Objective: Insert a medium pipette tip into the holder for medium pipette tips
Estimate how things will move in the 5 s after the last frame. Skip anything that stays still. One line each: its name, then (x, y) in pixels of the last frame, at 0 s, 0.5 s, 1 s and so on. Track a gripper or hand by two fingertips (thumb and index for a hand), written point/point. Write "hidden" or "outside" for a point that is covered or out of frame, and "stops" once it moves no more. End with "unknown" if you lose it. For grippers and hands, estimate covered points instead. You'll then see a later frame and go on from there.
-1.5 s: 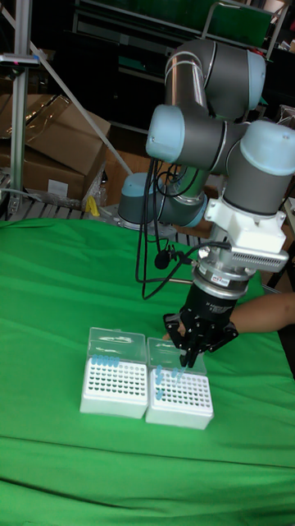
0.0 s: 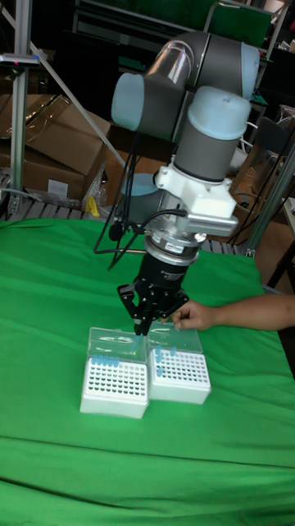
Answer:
blue pipette tip: (137, 341) (131, 344) (125, 348) (127, 351) (127, 352) (126, 351) (127, 352) (127, 355) (125, 358) (123, 361) (123, 361)
black two-finger gripper: (138, 334)/(145, 335) (132, 337)/(139, 338) (126, 341)/(134, 342) (129, 345)/(136, 346) (129, 346)/(136, 347) (128, 345)/(136, 346) (128, 346)/(136, 347) (129, 348)/(137, 349) (127, 349)/(136, 350) (124, 351)/(135, 351) (137, 355)/(147, 354)

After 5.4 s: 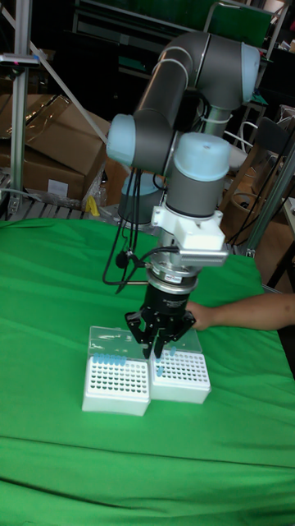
white tip box with clear lid: (177, 364) (177, 364) (178, 364) (178, 365) (178, 365) (178, 365) (178, 365) (177, 362) (177, 358) (176, 355) (174, 351)
blue pipette tip: (160, 371) (160, 371) (160, 372) (160, 373) (160, 372) (161, 372) (161, 372) (161, 366) (161, 359) (156, 356) (150, 354)
black two-finger gripper: (147, 358)/(158, 357) (160, 367)/(171, 367) (159, 370)/(169, 371) (158, 372)/(168, 373) (157, 371)/(168, 372) (157, 373)/(168, 374) (157, 376)/(167, 376) (158, 367)/(167, 368) (159, 358)/(167, 359) (155, 354)/(163, 355) (150, 351)/(158, 352)
human hand: (175, 326)/(160, 321) (175, 326)/(160, 321) (175, 326)/(160, 321) (175, 326)/(160, 321) (175, 325)/(160, 321) (175, 325)/(160, 321) (175, 325)/(160, 320) (174, 323)/(160, 319) (174, 322)/(160, 317) (173, 319)/(160, 314) (171, 316)/(158, 311)

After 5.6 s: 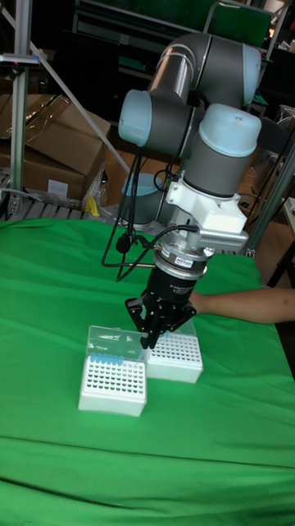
blue pipette tip: (142, 352) (134, 350) (131, 350) (130, 352) (130, 354) (130, 356) (128, 359) stops
black two-finger gripper: (144, 348)/(152, 348) (136, 345)/(143, 345) (133, 345)/(140, 345) (131, 346)/(139, 346) (132, 347)/(139, 348) (132, 349)/(140, 349) (130, 350)/(140, 349) (135, 345)/(147, 345) (145, 338)/(159, 338) (148, 338)/(161, 338) (149, 340)/(161, 340)

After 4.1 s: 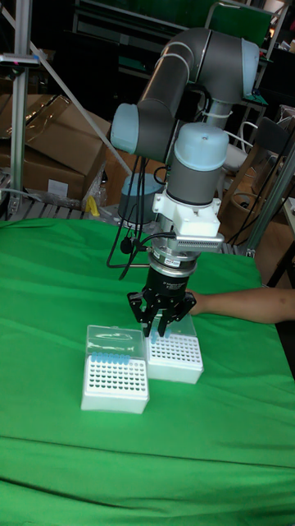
blue pipette tip: (154, 339) (154, 339) (155, 339) (155, 339) (155, 339) (156, 338) (157, 338) (156, 335) (156, 333) (151, 338) (143, 347)
black two-finger gripper: (147, 336)/(161, 336) (148, 339)/(161, 339) (150, 341)/(161, 341) (151, 342)/(161, 342) (152, 342)/(158, 342) (153, 338)/(160, 338) (154, 334)/(161, 334) (154, 330)/(162, 331) (154, 327)/(162, 327) (150, 332)/(157, 332) (142, 340)/(150, 340)

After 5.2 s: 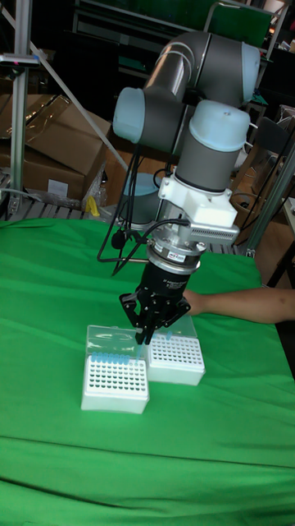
blue pipette tip: (140, 350) (138, 351) (136, 351) (136, 350) (136, 349) (137, 348) (137, 347) (137, 349) (136, 350) (136, 351) (134, 356)
black two-finger gripper: (139, 344)/(147, 344) (137, 344)/(145, 344) (136, 344)/(143, 344) (134, 344)/(142, 344) (135, 343)/(142, 343) (135, 342)/(143, 342) (135, 341)/(143, 341) (135, 343)/(143, 343) (134, 345)/(142, 345) (133, 346)/(142, 346) (143, 340)/(152, 340)

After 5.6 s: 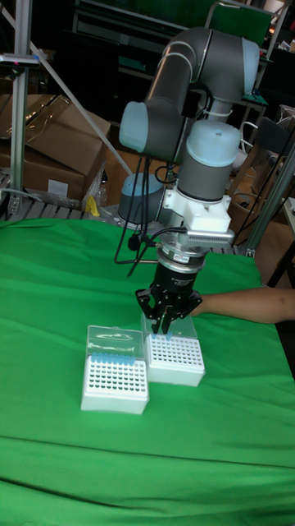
black two-finger gripper: (155, 333)/(165, 334) (162, 328)/(173, 329) (164, 330)/(175, 330) (166, 332)/(176, 332) (165, 335)/(175, 335) (165, 337)/(175, 338) (165, 338)/(175, 338) (165, 339)/(175, 339) (167, 339)/(173, 340) (167, 336)/(173, 337) (166, 334)/(173, 335)

